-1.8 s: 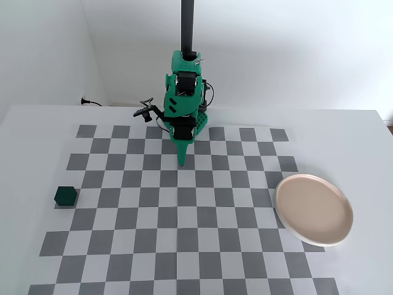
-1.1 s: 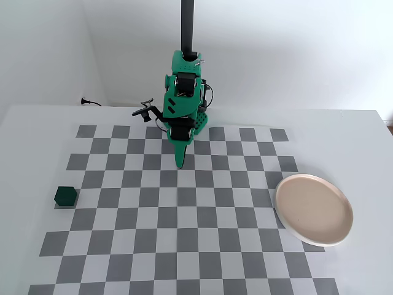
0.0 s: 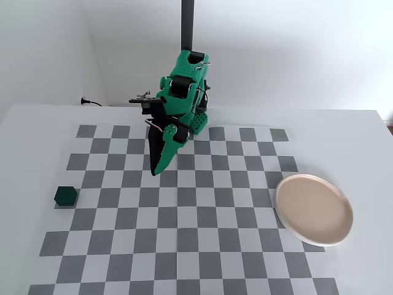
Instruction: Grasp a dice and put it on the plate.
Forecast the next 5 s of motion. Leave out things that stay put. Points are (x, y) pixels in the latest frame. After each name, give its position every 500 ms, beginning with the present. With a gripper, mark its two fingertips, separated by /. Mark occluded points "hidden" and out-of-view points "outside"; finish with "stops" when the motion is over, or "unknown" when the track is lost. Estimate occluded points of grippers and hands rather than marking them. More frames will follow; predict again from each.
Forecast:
gripper: (154, 176)/(154, 176) (160, 178)/(163, 178) (165, 182)/(174, 183) (170, 199)/(182, 200) (143, 226)/(158, 228) (77, 226)/(90, 234) (39, 195)/(46, 205) (36, 186)/(41, 195) (48, 193)/(57, 206) (53, 195)/(62, 209) (55, 196)/(66, 210)

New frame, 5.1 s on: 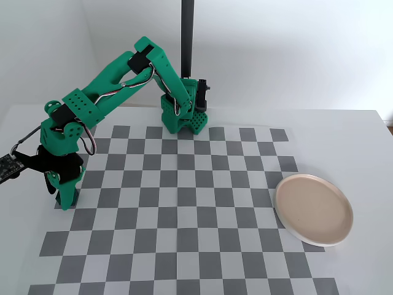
gripper: (53, 196)/(64, 210) (50, 193)/(60, 207) (56, 196)/(67, 208) (59, 196)/(70, 209) (59, 196)/(73, 210) (58, 197)/(74, 213) (59, 196)/(74, 211) (60, 194)/(75, 208) (62, 193)/(75, 204) stops

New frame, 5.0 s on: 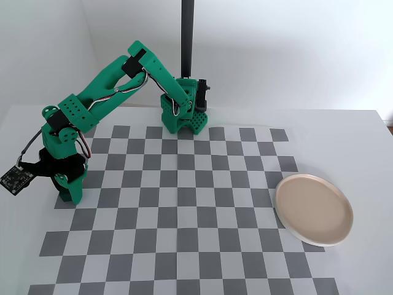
dark green cube: (68, 192) (77, 202) (77, 214) (103, 226) (179, 202) (230, 172) (281, 142) (308, 156) (329, 188) (330, 203) (327, 210)
gripper: (62, 193)/(74, 203) (70, 203)/(82, 213) (67, 217)/(82, 228) (87, 233)/(109, 243) (163, 214)/(191, 217) (239, 170)/(265, 165) (282, 150)/(302, 141) (304, 170)/(321, 159) (326, 202)/(344, 192) (329, 219)/(345, 209) (321, 221)/(336, 212)

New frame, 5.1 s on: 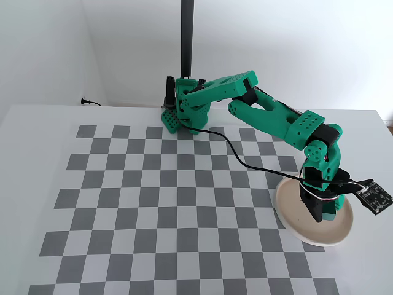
dark green cube: (327, 210) (328, 213) (330, 220) (337, 216) stops
gripper: (321, 221)/(336, 212) (321, 221)/(336, 212) (318, 222)/(337, 212) (317, 221)/(338, 210) (316, 199)/(335, 190) (297, 167)/(311, 162) (291, 133)/(292, 133) (264, 99)/(264, 99) (225, 117)/(225, 117) (207, 139)/(207, 139) (199, 154)/(199, 154)

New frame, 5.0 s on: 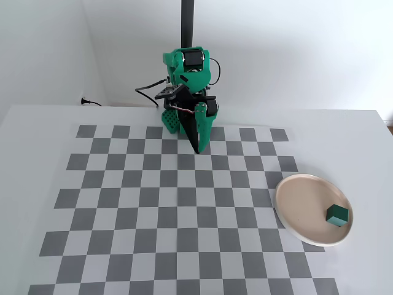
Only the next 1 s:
gripper: (199, 154)/(199, 154) (185, 162)/(185, 162) (178, 169)/(178, 169)

